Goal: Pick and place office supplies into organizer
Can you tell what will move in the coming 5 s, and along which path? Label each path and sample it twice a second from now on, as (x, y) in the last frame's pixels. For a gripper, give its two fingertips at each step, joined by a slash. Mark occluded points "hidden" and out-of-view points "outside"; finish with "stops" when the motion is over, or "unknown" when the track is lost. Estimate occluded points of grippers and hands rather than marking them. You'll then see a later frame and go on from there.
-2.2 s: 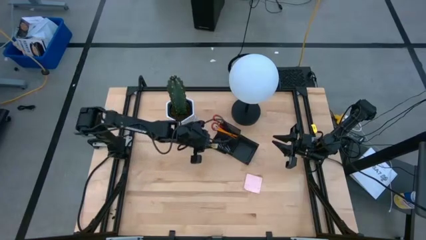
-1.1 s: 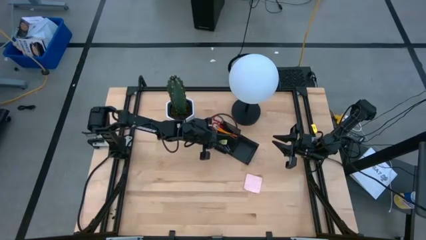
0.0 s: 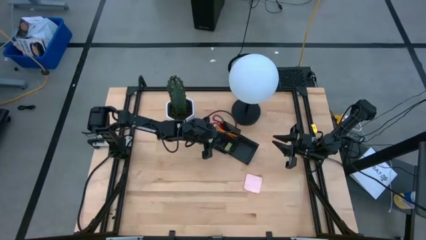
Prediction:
robot's left gripper: (221, 136)/(222, 144) (201, 155)/(203, 163) (178, 158)/(182, 165) (167, 147)/(174, 150) (169, 151)/(175, 153) (149, 143)/(157, 147) (156, 136)/(163, 146) (157, 132)/(162, 139) (158, 135)/(162, 141) (161, 136)/(165, 141) (163, 140)/(164, 141)

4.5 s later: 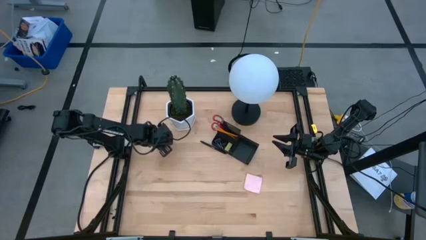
robot's left gripper: (161, 136)/(165, 141) (163, 140)/(164, 141) (173, 156)/(173, 156) (193, 159)/(193, 160) (197, 167)/(200, 174) (194, 169)/(197, 176) (198, 166)/(200, 172) (198, 161)/(201, 167) (198, 162)/(200, 167) (199, 163)/(199, 165) (200, 162)/(200, 163)

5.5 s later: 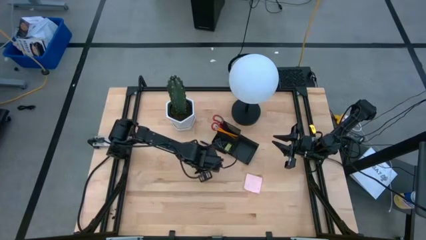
robot's left gripper: (202, 161)/(202, 161) (203, 162)/(204, 164) (211, 161)/(216, 169) (202, 184)/(211, 188) (201, 183)/(211, 184) (195, 178)/(205, 180) (195, 174)/(205, 175) (196, 167)/(206, 168) (197, 167)/(207, 169) (197, 164)/(209, 166) (196, 160)/(209, 161)

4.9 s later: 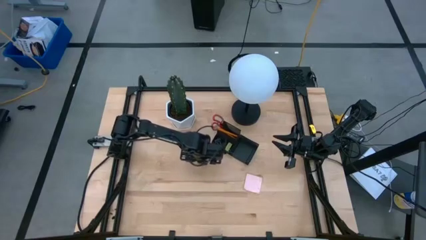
red-handled scissors: (220, 125) (220, 125) (220, 125) (220, 125) (220, 125) (220, 125) (220, 125) (220, 125) (220, 125) (217, 128) (212, 135)
orange pencil: (227, 133) (227, 133) (227, 133) (227, 133) (227, 133) (227, 133) (227, 133) (227, 133) (227, 133) (226, 135) (222, 141)
robot's left gripper: (196, 159)/(210, 161) (196, 161)/(209, 163) (198, 161)/(206, 162) (199, 161)/(205, 161) (202, 161)/(209, 162) (209, 160)/(216, 161) (220, 148)/(226, 150) (218, 145)/(225, 147) (220, 145)/(227, 146) (219, 145)/(228, 148) (217, 154)/(223, 163)

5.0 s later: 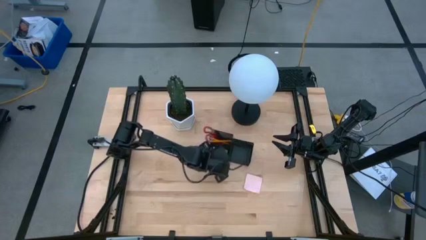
robot's left gripper: (217, 154)/(223, 163) (214, 154)/(217, 165) (203, 163)/(202, 174) (198, 174)/(197, 186) (189, 172)/(187, 183) (194, 173)/(194, 184) (197, 173)/(197, 183) (195, 170)/(194, 181) (197, 171)/(196, 180) (196, 175)/(196, 176) (197, 173)/(197, 174)

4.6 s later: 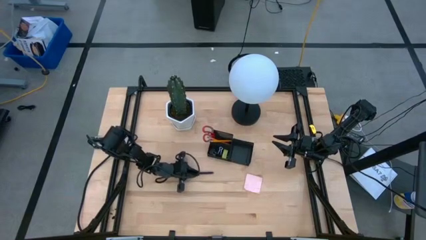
black pen: (200, 173) (200, 176) (202, 176) (203, 160) hidden hidden hidden hidden hidden hidden hidden
robot's left gripper: (197, 174)/(197, 175) (197, 173)/(197, 175) (199, 178)/(198, 180) (204, 158)/(204, 160) (204, 138)/(204, 139) (213, 134)/(213, 136) (215, 132)/(214, 134) (218, 131)/(218, 134) (219, 128)/(218, 136) (233, 172)/(230, 178) (213, 177)/(211, 185)

